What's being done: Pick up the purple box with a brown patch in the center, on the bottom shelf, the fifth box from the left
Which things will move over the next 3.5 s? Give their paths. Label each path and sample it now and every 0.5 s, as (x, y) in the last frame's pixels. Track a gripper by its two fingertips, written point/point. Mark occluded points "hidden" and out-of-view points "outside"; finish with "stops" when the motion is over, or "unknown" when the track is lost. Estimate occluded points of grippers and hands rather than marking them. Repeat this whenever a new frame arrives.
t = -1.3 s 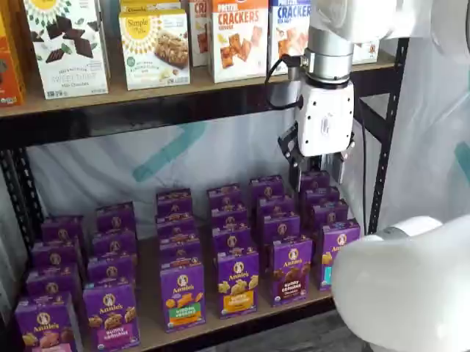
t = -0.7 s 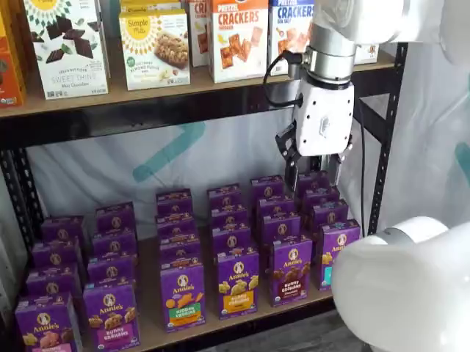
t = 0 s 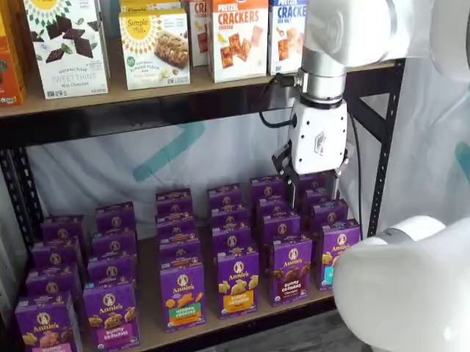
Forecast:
white two-finger robot gripper: (292, 208)/(333, 200) (287, 226)/(328, 219) (281, 244)/(323, 237) (276, 259)/(317, 252) (277, 266)/(316, 259) (280, 271)/(315, 263) (279, 273)/(313, 266) (278, 275)/(311, 268)

